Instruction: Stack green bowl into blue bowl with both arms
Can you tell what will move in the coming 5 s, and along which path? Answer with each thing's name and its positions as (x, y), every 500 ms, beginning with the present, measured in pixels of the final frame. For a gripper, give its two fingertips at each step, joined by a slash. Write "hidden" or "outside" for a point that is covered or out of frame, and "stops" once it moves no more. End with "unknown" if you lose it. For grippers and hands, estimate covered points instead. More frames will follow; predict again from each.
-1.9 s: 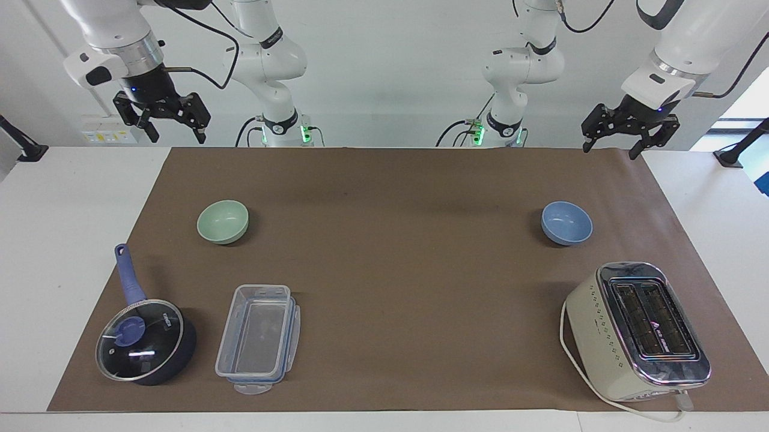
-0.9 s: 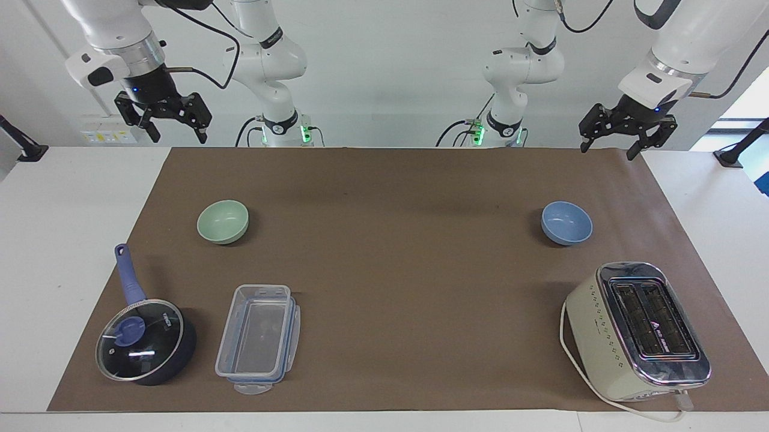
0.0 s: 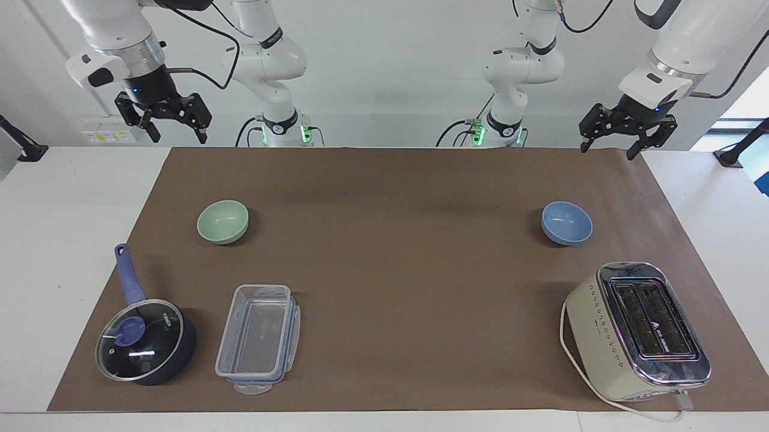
robot's left gripper: (587, 150)/(629, 156) (586, 150)/(629, 156) (586, 150)/(629, 156) (577, 150)/(618, 159) (584, 169)/(619, 179) (591, 190)/(624, 199) (581, 206)/(609, 216) (578, 220)/(605, 228) (575, 228)/(594, 233) (583, 231)/(584, 231) (582, 231)/(583, 231)

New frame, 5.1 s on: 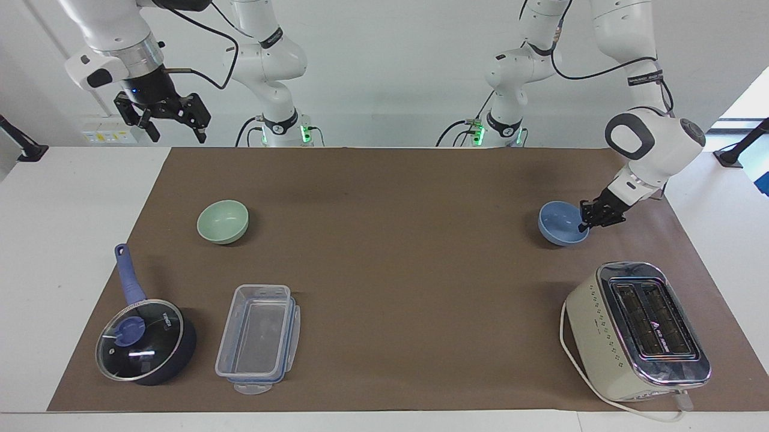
blue bowl: (564, 223) (526, 209) (490, 206) (433, 205) (407, 208) (398, 212) stops
robot's left gripper: (580, 230)/(581, 231) (545, 218)/(546, 219) (485, 213)/(486, 213) (425, 213)/(427, 213) (416, 215)/(417, 216) (414, 220)/(419, 221) (409, 214)/(438, 220) (464, 189)/(497, 197) (538, 166)/(578, 174) (575, 149)/(619, 155) (579, 152)/(624, 159)
robot's right gripper: (158, 139)/(201, 140) (158, 139)/(201, 140) (158, 139)/(201, 140) (158, 139)/(202, 140) (158, 139)/(202, 140) (159, 139)/(202, 140) (159, 139)/(202, 140) (183, 177)/(223, 176) (180, 212)/(215, 207) (183, 223)/(216, 216) (188, 226)/(217, 220)

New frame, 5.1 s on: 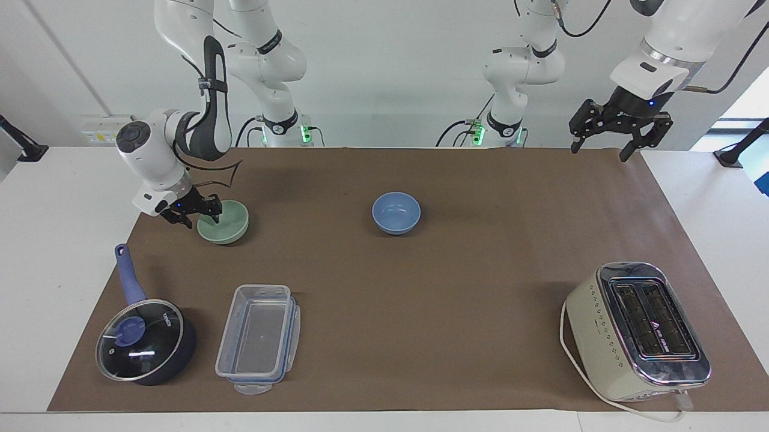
green bowl: (222, 222) (223, 222) (221, 204) (246, 190) (265, 187) (371, 188) (396, 194) (397, 199) stops
robot's right gripper: (190, 226)/(216, 221) (204, 227)/(207, 226) (195, 213)/(196, 212) (227, 194)/(229, 194) (297, 189)/(299, 189) (363, 189)/(365, 189) (368, 196)/(370, 196) (373, 201)/(375, 201) stops

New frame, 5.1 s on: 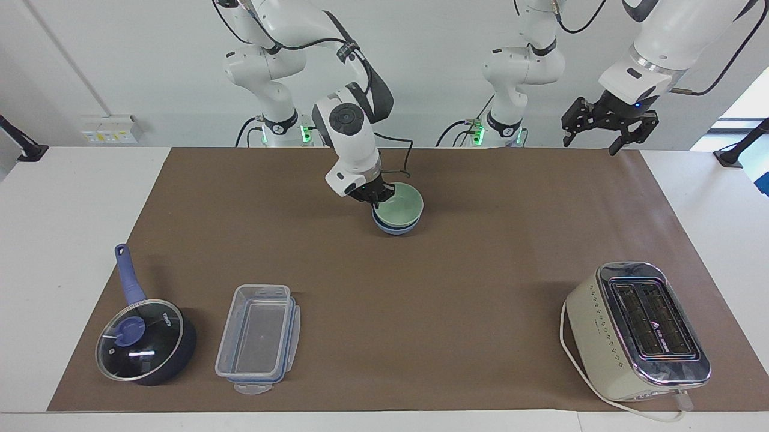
robot's right gripper: (376, 206)/(378, 206) (376, 206)/(378, 206) (376, 206)/(377, 206) (375, 207)/(377, 207) (374, 208)/(377, 208) (365, 208)/(389, 207) (323, 221)/(357, 222) (269, 185)/(307, 191) (207, 138)/(245, 148) (152, 129)/(193, 135) (160, 129)/(202, 133)

